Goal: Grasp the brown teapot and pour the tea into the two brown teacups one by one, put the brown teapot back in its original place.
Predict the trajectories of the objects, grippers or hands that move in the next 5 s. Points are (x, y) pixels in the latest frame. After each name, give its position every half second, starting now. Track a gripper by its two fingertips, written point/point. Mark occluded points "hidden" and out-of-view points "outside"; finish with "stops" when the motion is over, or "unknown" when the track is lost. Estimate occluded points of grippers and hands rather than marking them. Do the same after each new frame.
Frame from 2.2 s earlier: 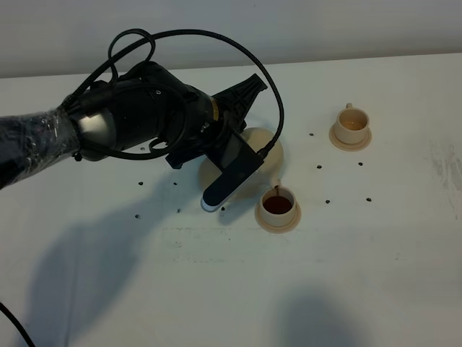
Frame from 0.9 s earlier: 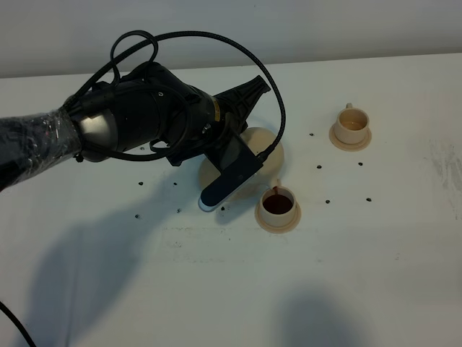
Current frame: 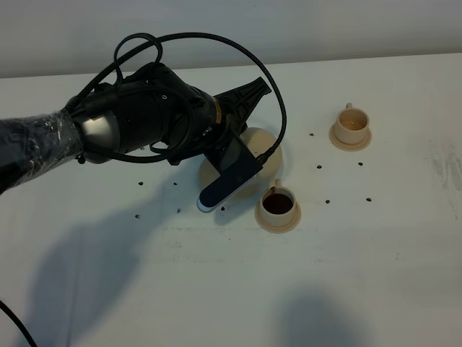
brown teapot: (253, 156) (253, 155) (254, 153) (255, 154) (258, 155) (257, 162) (252, 171) (242, 177) (234, 203) (226, 228) (223, 227)
black robot gripper: (227, 145)/(232, 137) (227, 144)/(233, 136) (228, 143)/(234, 135) (229, 144)/(235, 136) (232, 144)/(238, 136) (226, 153)/(231, 144) (215, 165)/(219, 155) (205, 176)/(207, 165) (197, 208)/(197, 196) (189, 234)/(189, 222) (188, 234)/(186, 223)

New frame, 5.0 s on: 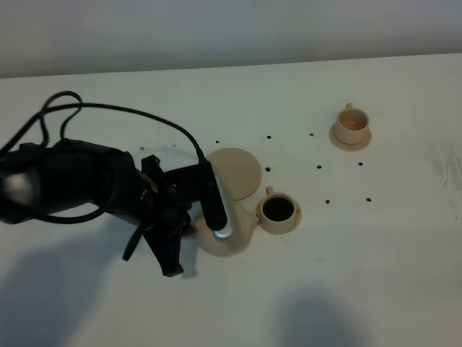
brown teapot: (223, 227) (221, 148) (242, 117) (274, 96) (302, 96) (308, 101) (320, 95) (320, 94) (322, 86) (322, 95) (322, 100)
black robot gripper: (188, 234)/(186, 223) (186, 162)/(183, 151) (209, 124)/(207, 114) (243, 100)/(242, 90) (271, 100)/(271, 90) (276, 103)/(276, 93) (289, 98)/(290, 87) (289, 96)/(290, 86) (291, 91)/(291, 81) (292, 96)/(292, 86) (292, 99)/(293, 89)

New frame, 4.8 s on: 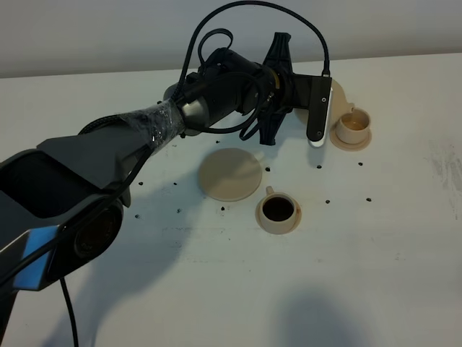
brown teapot: (322, 102) (320, 94) (325, 88) (328, 84) (329, 82) (331, 86) (331, 86) (333, 83) (335, 81) stops
black robot gripper: (292, 100)/(293, 90) (290, 93)/(292, 83) (296, 87)/(298, 77) (300, 82)/(304, 73) (302, 80)/(306, 71) (305, 81)/(311, 73) (306, 80)/(312, 73) (309, 77)/(315, 70) (310, 76)/(316, 69) stops

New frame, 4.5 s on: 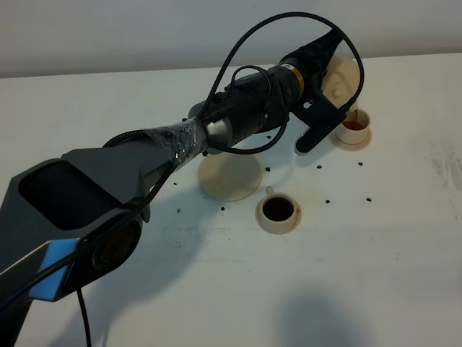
black robot gripper: (311, 74)/(318, 68) (311, 73)/(318, 66) (311, 71)/(318, 65) (314, 74)/(320, 68) (314, 73)/(320, 67) (315, 73)/(322, 67) (317, 72)/(324, 67) stops

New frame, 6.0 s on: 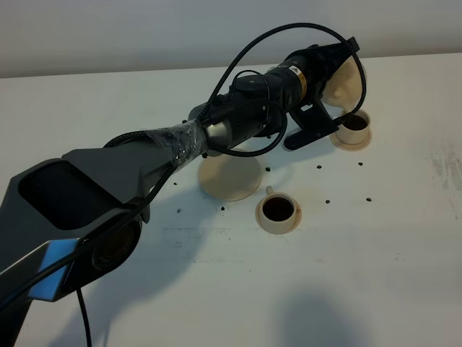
brown teapot: (341, 80) (339, 71) (337, 62) (332, 60) (314, 84) (299, 108) (295, 131) (275, 123) (256, 116) (236, 141) (218, 155)
black robot gripper: (318, 72)/(326, 67) (313, 69)/(319, 62) (309, 67)/(311, 58) (302, 71)/(301, 61) (290, 100)/(286, 91) (279, 128)/(272, 120) (274, 151)/(266, 144) (254, 145)/(246, 137) (235, 138)/(226, 131) (215, 164)/(206, 157) (198, 180)/(190, 173)

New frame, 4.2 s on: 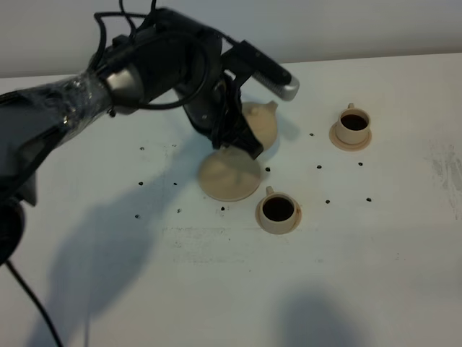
brown teapot: (251, 129) (228, 146) (219, 156) (221, 161) (223, 166) (224, 170) stops
black robot gripper: (230, 152)/(221, 145) (207, 170)/(199, 163) (199, 181)/(191, 174) (202, 186)/(194, 179) (205, 190)/(196, 183) (208, 193)/(197, 185) (204, 187)/(188, 179) (165, 157)/(148, 151) outside outside outside

